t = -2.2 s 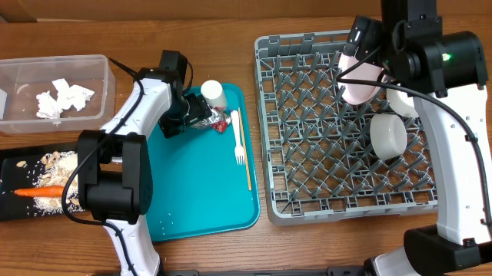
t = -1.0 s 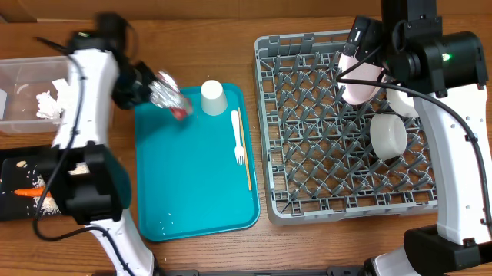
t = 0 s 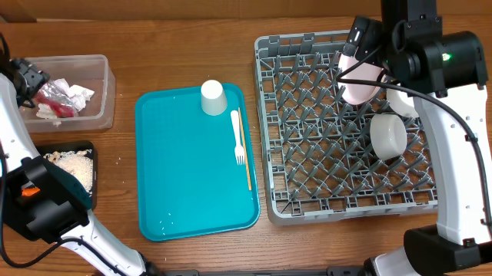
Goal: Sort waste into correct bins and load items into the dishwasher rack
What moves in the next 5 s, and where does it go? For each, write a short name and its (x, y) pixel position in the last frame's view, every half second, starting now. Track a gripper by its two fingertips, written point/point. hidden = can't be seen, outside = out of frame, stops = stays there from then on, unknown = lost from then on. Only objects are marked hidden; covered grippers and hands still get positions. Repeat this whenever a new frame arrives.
robot's left gripper: (15, 112)/(39, 83) (61, 98)/(83, 66) (153, 70)/(188, 58) (183, 61)/(220, 56) (190, 76)/(224, 72) (153, 58)/(188, 44) (55, 78)/(89, 50) stops
robot's right gripper: (360, 38)/(406, 57) (360, 38)/(406, 57) (360, 38)/(406, 57) (360, 38)/(406, 57) (360, 38)/(406, 57) (360, 38)/(406, 57) (360, 37)/(406, 56) (304, 15)/(342, 32) (213, 71)/(249, 70) (198, 88)/(231, 84) (199, 91)/(231, 86)

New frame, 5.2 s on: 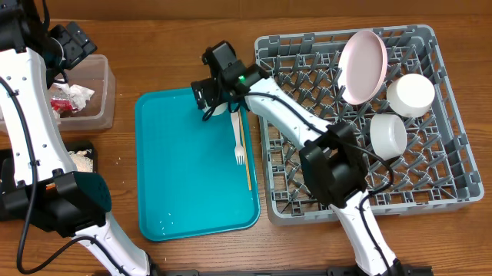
small white cup: (214, 97) (211, 99) (212, 98) (213, 98) (213, 98) hidden hidden (325, 50) (320, 60) (318, 65) (318, 65)
robot's right gripper: (199, 95)/(231, 90) (197, 100)/(226, 93) (200, 97)/(229, 90) (202, 96)/(227, 90) (203, 96)/(225, 91) (203, 82)/(226, 77) (290, 30)/(316, 33) (325, 31)/(349, 37) (311, 47)/(342, 54) (306, 51)/(341, 60) (244, 77)/(283, 79)

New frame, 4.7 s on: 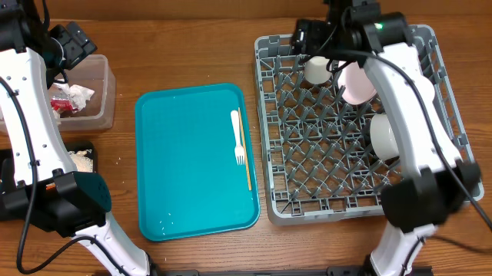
wooden chopstick: (244, 149) (244, 149) (244, 149) (244, 149) (244, 149) (240, 151) (234, 155) stops
white plastic fork: (238, 138) (238, 138) (238, 138) (238, 138) (238, 138) (234, 139) (227, 140) stops
robot's right gripper: (292, 41)/(329, 51) (218, 107)/(256, 105) (212, 126)/(245, 127) (218, 131)/(248, 132) (219, 135)/(248, 135) (215, 138)/(244, 139) (208, 144)/(237, 144) (223, 140)/(240, 140) (224, 142)/(240, 142) (226, 136)/(245, 136) (231, 138)/(247, 138)

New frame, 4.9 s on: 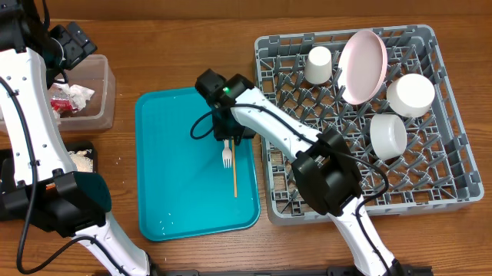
wooden chopstick: (234, 156) (234, 156) (234, 156) (234, 156) (237, 155) (249, 130) (276, 101) (280, 94) (274, 95) (269, 105) (268, 109)
robot's right gripper: (230, 136)/(247, 136) (231, 139)/(246, 139) (232, 141)/(247, 141) (235, 145)/(247, 144) (239, 143)/(240, 143) (239, 127)/(239, 127) (284, 86)/(284, 86) (280, 82)/(280, 82) (276, 80)/(279, 80) (267, 83)/(282, 84) (221, 107)/(245, 107)

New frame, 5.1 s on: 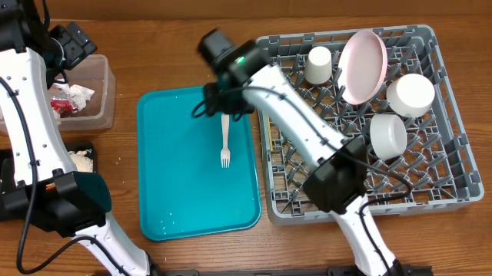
white plastic fork: (225, 140) (225, 140) (229, 136) (233, 133) (267, 87) (280, 70) (271, 88) (267, 96) stops
robot's right gripper: (214, 113)/(238, 114) (222, 137)/(244, 137) (226, 140)/(232, 140) (237, 142)/(238, 142) (260, 85)/(261, 85) (281, 72)/(283, 72) (262, 85)/(293, 87) (264, 89)/(301, 94) (298, 86)/(344, 95) (320, 144)/(366, 156) (319, 143)/(363, 155)

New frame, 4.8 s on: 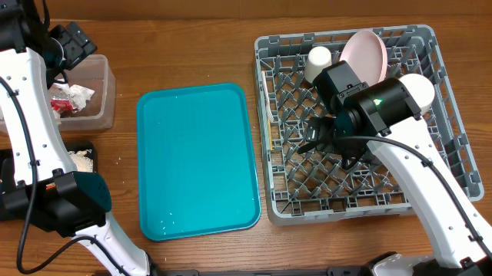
robot's right gripper: (319, 145)/(364, 157) (308, 126)/(350, 140) (295, 143)/(333, 151) (320, 151)/(350, 153) (334, 161)/(366, 160) (347, 157)/(381, 160) (352, 156)/(386, 157) (363, 152)/(398, 156) stops

